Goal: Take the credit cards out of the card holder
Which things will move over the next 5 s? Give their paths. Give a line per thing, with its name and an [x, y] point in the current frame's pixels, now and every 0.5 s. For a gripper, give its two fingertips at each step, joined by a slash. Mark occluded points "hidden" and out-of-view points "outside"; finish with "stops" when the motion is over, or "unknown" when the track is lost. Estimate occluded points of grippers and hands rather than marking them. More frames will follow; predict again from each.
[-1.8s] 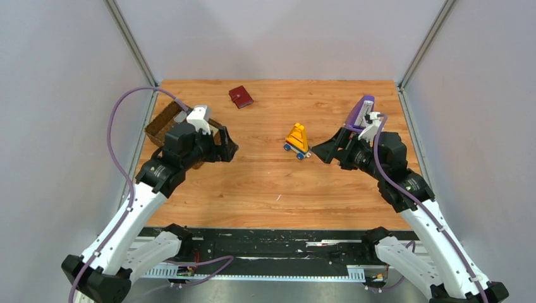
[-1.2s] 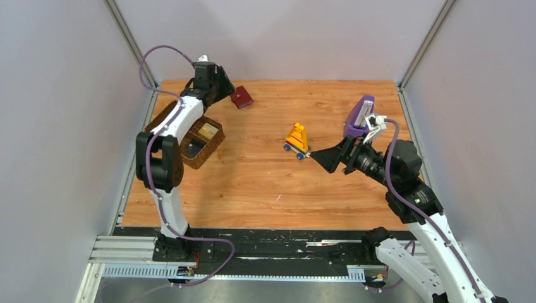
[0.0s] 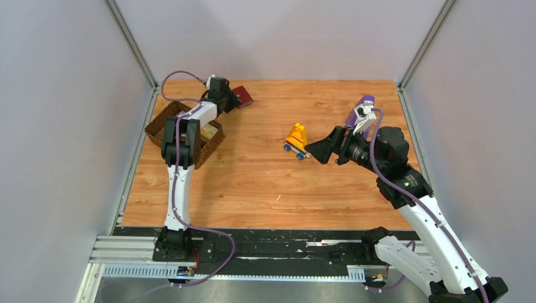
red card holder: [241, 97] [244, 98] [247, 114] [259, 153] [262, 177] [264, 198] stops
robot's left gripper: [234, 104]/[239, 99] [240, 101]/[240, 101] [243, 118]/[243, 118] [255, 155]/[255, 155] [253, 196]/[253, 196] [247, 197]/[256, 195] [250, 199]/[258, 198] [252, 203]/[259, 202] [251, 204]/[258, 203] [253, 193]/[262, 192] [255, 197]/[264, 195]
robot's right gripper: [306, 146]/[323, 143] [309, 145]/[326, 143] [316, 154]/[332, 153] [320, 169]/[336, 169] [318, 186]/[328, 188] [302, 193]/[309, 197] [275, 199]/[283, 201] [269, 197]/[276, 199] [270, 197]/[270, 197] stops

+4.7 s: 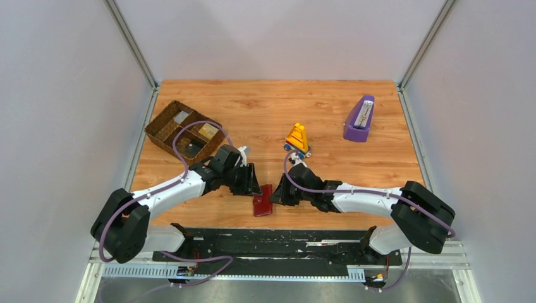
red card holder: [263, 200] [264, 200] [265, 201] [268, 199] [273, 199] [277, 199] stops
robot's left gripper: [253, 194]/[262, 193] [257, 198]/[265, 197] [262, 199]/[263, 198] [259, 199]/[259, 199] [261, 195]/[261, 195] [266, 192]/[266, 192] [265, 192]/[265, 192] [262, 192]/[262, 192] stops
robot's right gripper: [270, 200]/[270, 200] [270, 199]/[270, 199] [272, 200]/[272, 200] [275, 198]/[275, 198] [282, 192]/[289, 193] [269, 197]/[283, 197] [270, 199]/[282, 200] [281, 195]/[290, 196] [299, 201]/[306, 202] [303, 199]/[310, 201] [282, 185]/[290, 186]

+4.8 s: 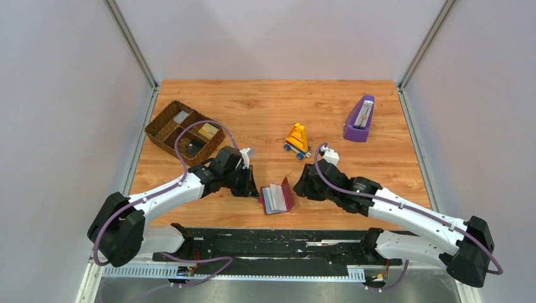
robot's left gripper: [260, 196]/[260, 196] [260, 196]/[260, 196] [258, 195]/[258, 195] [256, 195]/[256, 195] [254, 195]/[254, 195] [250, 196]/[250, 196] [254, 191]/[260, 191] [264, 191]/[268, 191] [265, 197]/[268, 197] [270, 195]/[272, 195] [278, 191]/[280, 191]
robot's right gripper: [295, 189]/[303, 190] [271, 191]/[280, 192] [269, 195]/[283, 196] [268, 199]/[285, 199] [276, 199]/[289, 200] [290, 202]/[298, 203] [292, 202]/[299, 203] [294, 195]/[300, 196] [275, 192]/[278, 192] [268, 197]/[272, 197] [269, 200]/[273, 200]

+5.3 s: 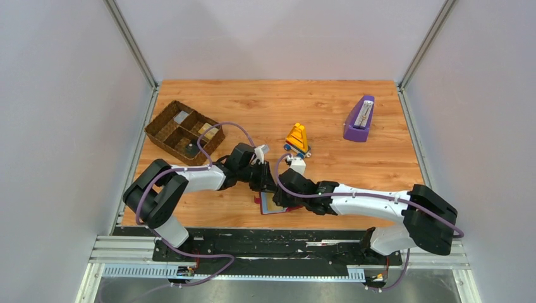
gold credit card: [275, 199] [275, 199] [275, 199] [276, 199] [277, 199] [281, 199] [286, 199] [292, 198] [293, 195] [289, 191] [285, 190]
robot's left gripper: [277, 191]/[279, 191] [266, 195]/[269, 195] [265, 197]/[267, 197] [266, 197]/[268, 196] [267, 197]/[268, 197] [268, 197]/[268, 197] [269, 197]/[270, 197] [267, 196]/[272, 195] [269, 189]/[277, 189] [274, 187]/[281, 187] [278, 185]/[281, 186]
robot's right gripper: [274, 199]/[277, 199] [282, 199]/[286, 199] [283, 202]/[286, 202] [282, 201]/[285, 202] [282, 202]/[284, 202] [285, 203]/[285, 203] [293, 201]/[293, 201] [298, 200]/[298, 200] [300, 198]/[300, 198] [296, 196]/[296, 196] [292, 195]/[292, 195]

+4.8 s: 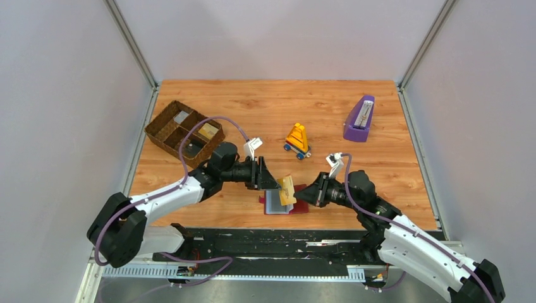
gold credit card: [286, 190] [284, 191] [284, 190] [282, 187] [271, 178] [225, 142] [200, 126] [197, 123] [202, 126] stops
robot's left gripper: [276, 187]/[282, 187] [279, 186]/[281, 186] [274, 187]/[279, 187] [278, 183]/[279, 183] [268, 174]/[268, 174] [218, 138]/[218, 138] [196, 124]/[196, 124] [192, 121]/[192, 121] [200, 123]/[200, 123] stops
robot's right gripper: [294, 195]/[294, 195] [291, 195]/[291, 195] [292, 194]/[292, 194] [290, 195]/[290, 195] [289, 190]/[291, 190] [272, 192]/[279, 192] [265, 196]/[271, 196] [265, 190]/[271, 190] [267, 189]/[273, 189] stops

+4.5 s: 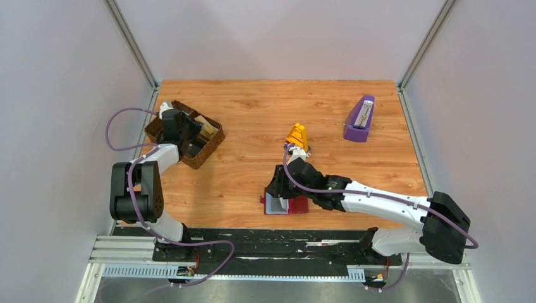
robot's left gripper: [201, 123]/[201, 123] [202, 127]/[202, 126] [202, 129]/[204, 126] [202, 129]/[204, 125] [202, 131]/[206, 126] [201, 131]/[206, 124] [200, 124]/[207, 117] [229, 163]/[238, 160] [247, 192]/[257, 190] [254, 197]/[264, 195] [261, 201]/[263, 200]
robot's right gripper: [267, 190]/[274, 189] [269, 189]/[276, 188] [269, 187]/[277, 187] [270, 187]/[277, 187] [270, 187]/[277, 187] [270, 187]/[277, 187] [268, 193]/[274, 193] [269, 199]/[277, 199] [276, 200]/[290, 201] stops

